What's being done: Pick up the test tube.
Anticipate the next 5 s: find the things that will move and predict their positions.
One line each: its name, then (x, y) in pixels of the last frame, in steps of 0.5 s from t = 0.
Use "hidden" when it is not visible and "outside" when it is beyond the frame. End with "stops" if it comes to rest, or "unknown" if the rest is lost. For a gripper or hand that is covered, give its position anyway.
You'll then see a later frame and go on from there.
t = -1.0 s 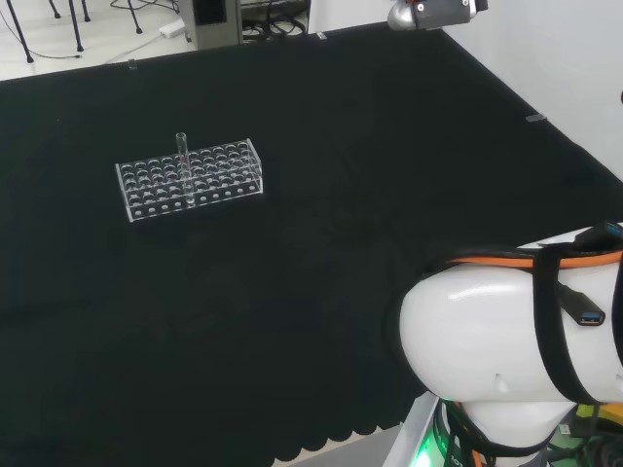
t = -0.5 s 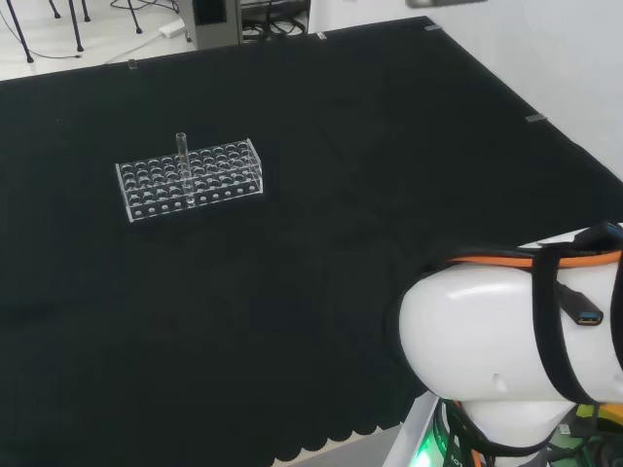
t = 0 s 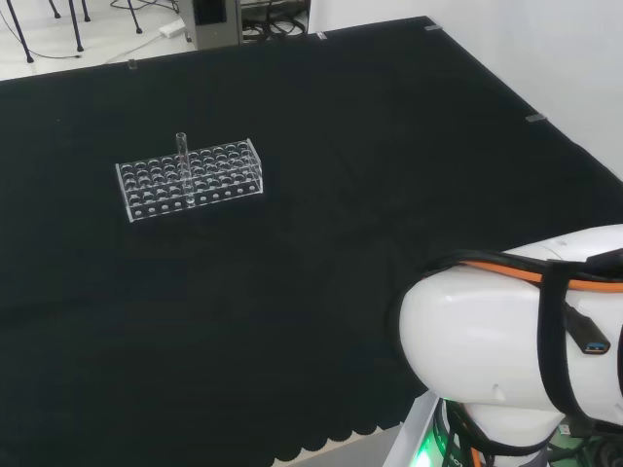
robot's hand: outside outside outside outside (218, 11) (203, 39) (197, 67) (188, 99) (181, 126) (185, 141) (203, 139)

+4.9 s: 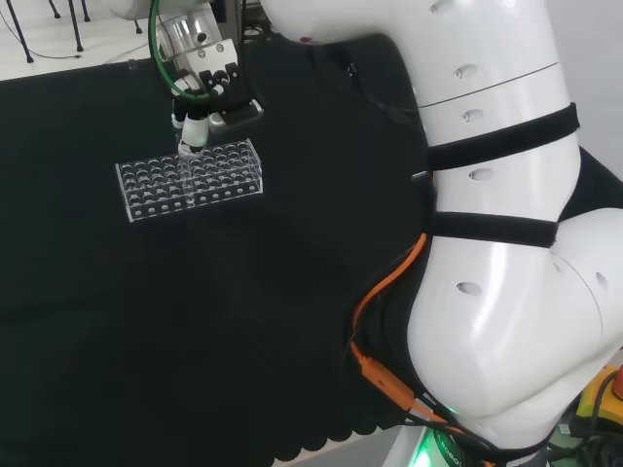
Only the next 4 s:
clear glass test tube: (186, 168) (186, 168) (186, 168) (186, 168) (184, 169) (184, 169) (181, 161) (180, 148) (179, 139)
robot's hand: (200, 139) (201, 142) (190, 151) (196, 153) (189, 146) (189, 145) (189, 136) (190, 125) (188, 101)

